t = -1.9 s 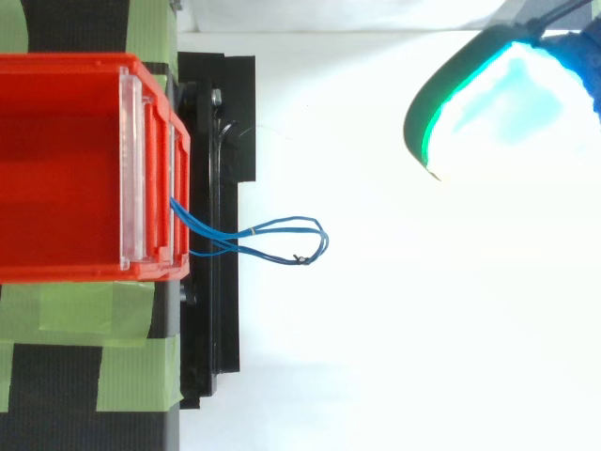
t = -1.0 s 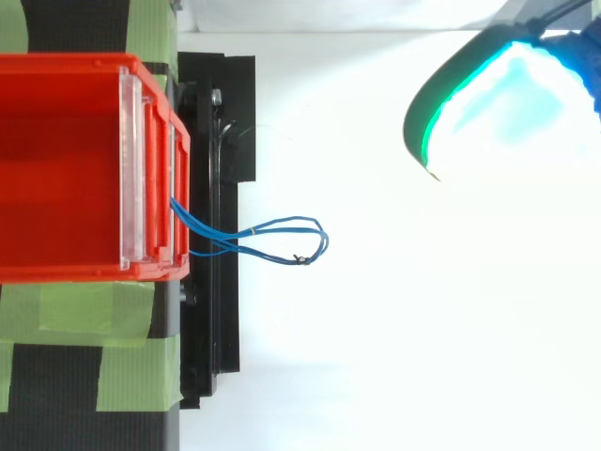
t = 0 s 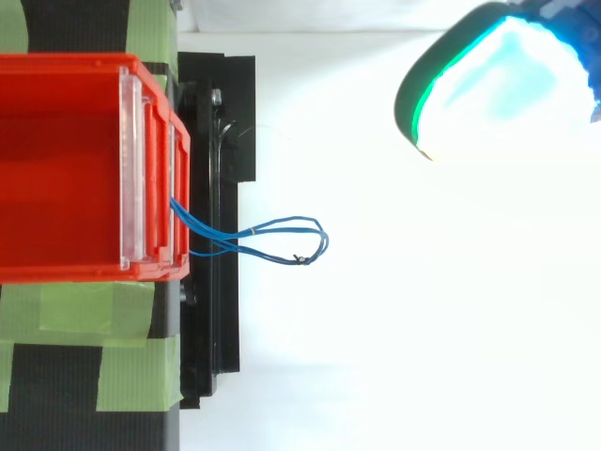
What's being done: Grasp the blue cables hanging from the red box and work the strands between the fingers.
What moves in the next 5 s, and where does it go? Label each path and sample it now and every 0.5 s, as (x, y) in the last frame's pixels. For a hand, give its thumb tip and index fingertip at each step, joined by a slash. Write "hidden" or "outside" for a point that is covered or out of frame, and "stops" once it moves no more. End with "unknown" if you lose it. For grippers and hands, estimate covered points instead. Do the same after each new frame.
five-fingered robot hand: (599, 225)/(437, 161) (599, 244)/(431, 187) (599, 250)/(409, 204) (595, 243)/(390, 211) (572, 187)/(377, 179) (508, 166)/(342, 171) (440, 183)/(305, 171) (418, 198)/(284, 171) (375, 226)/(247, 187) (333, 251)/(218, 202) (317, 262)/(214, 210)

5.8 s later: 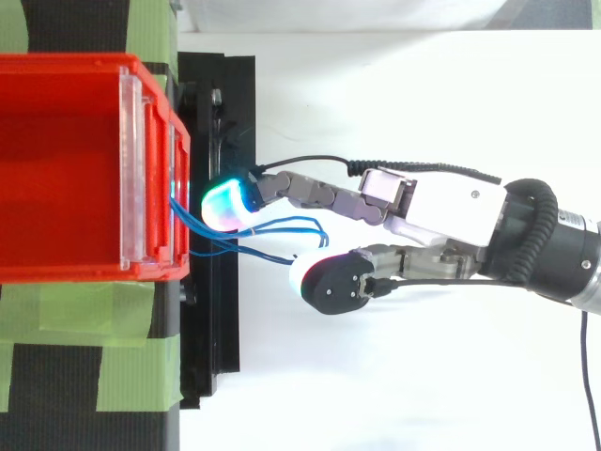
blue cable bundle: (252, 237) (249, 243) (248, 249) (249, 251) (253, 254) (265, 257) (280, 254) stops
five-fingered robot hand: (292, 279)/(209, 223) (293, 314)/(208, 259) (294, 337)/(206, 285) (297, 345)/(205, 289) (300, 350)/(206, 283) (298, 350)/(209, 279) (298, 357)/(213, 280) (298, 359)/(215, 282) (298, 361)/(218, 285) (298, 362)/(221, 288) (299, 364)/(224, 290)

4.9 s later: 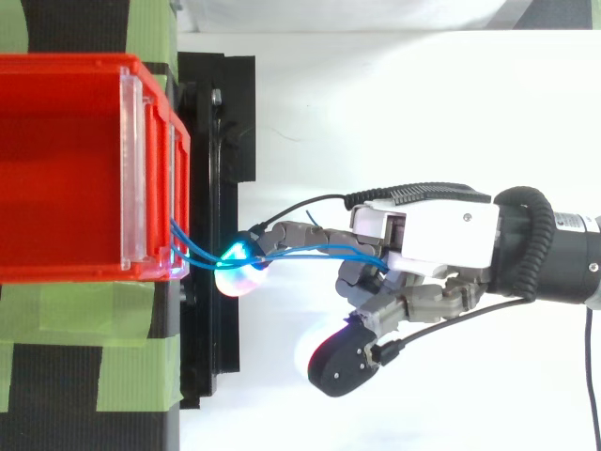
blue cable bundle: (282, 253) (282, 253) (282, 253) (282, 253) (282, 253) (282, 253) (282, 253) (282, 253) (285, 268) (298, 255) (299, 241)
five-fingered robot hand: (299, 364)/(224, 290) (299, 364)/(224, 290) (299, 364)/(224, 290) (299, 364)/(224, 290) (299, 364)/(224, 290) (299, 364)/(224, 291) (299, 364)/(226, 293) (299, 365)/(228, 296) (301, 391)/(226, 311) (321, 358)/(245, 290) (318, 303)/(244, 259)

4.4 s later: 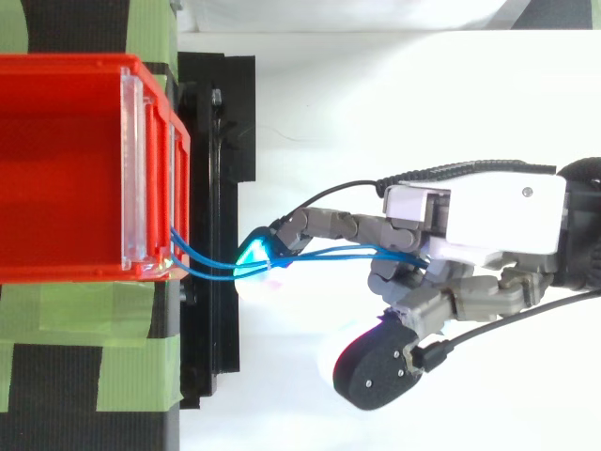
blue cable bundle: (298, 257) (299, 245) (299, 226) (299, 224) (300, 226) (300, 245) (300, 235) (304, 200) (304, 210) (303, 210) (303, 204)
five-fingered robot hand: (321, 370)/(245, 297) (322, 308)/(246, 264) (301, 282)/(236, 238) (294, 295)/(239, 246) (292, 314)/(247, 259) (295, 340)/(285, 301) (293, 316)/(279, 285) (287, 256)/(282, 227) (281, 262)/(292, 256) (270, 253)/(289, 258) (265, 246)/(280, 253)

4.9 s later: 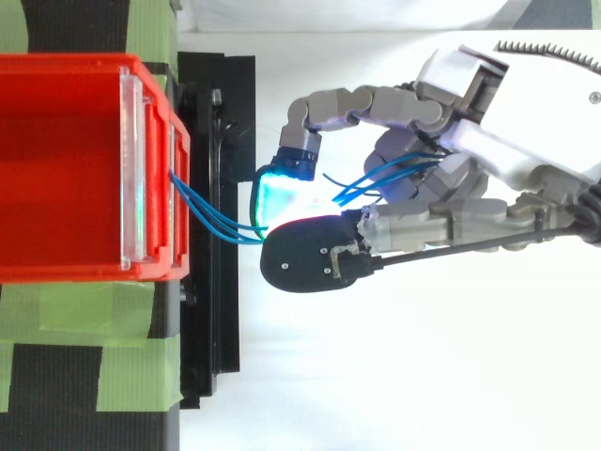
five-fingered robot hand: (265, 242)/(279, 251) (268, 260)/(285, 262) (263, 250)/(273, 257) (258, 240)/(262, 253) (257, 237)/(262, 251) (257, 236)/(265, 249) (255, 237)/(260, 247) (254, 253)/(266, 256) (252, 242)/(259, 252) (254, 250)/(266, 255) (255, 241)/(263, 245)

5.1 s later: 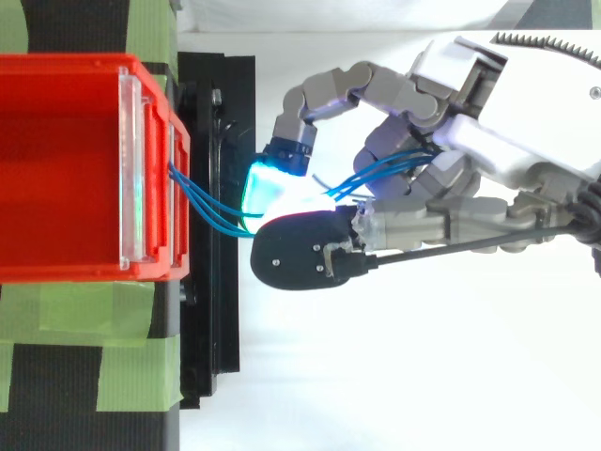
blue cable bundle: (300, 195) (300, 201) (300, 195) (300, 199) (300, 195) (300, 197) (300, 195) (300, 195) (301, 224) (301, 230) (300, 232)
five-fingered robot hand: (255, 238)/(261, 242) (252, 250)/(267, 253) (252, 241)/(260, 247) (254, 244)/(257, 252) (254, 239)/(242, 235) (254, 241)/(244, 239) (254, 240)/(235, 231) (254, 240)/(236, 230) (271, 310)/(283, 265) (273, 327)/(290, 273) (274, 329)/(291, 274)

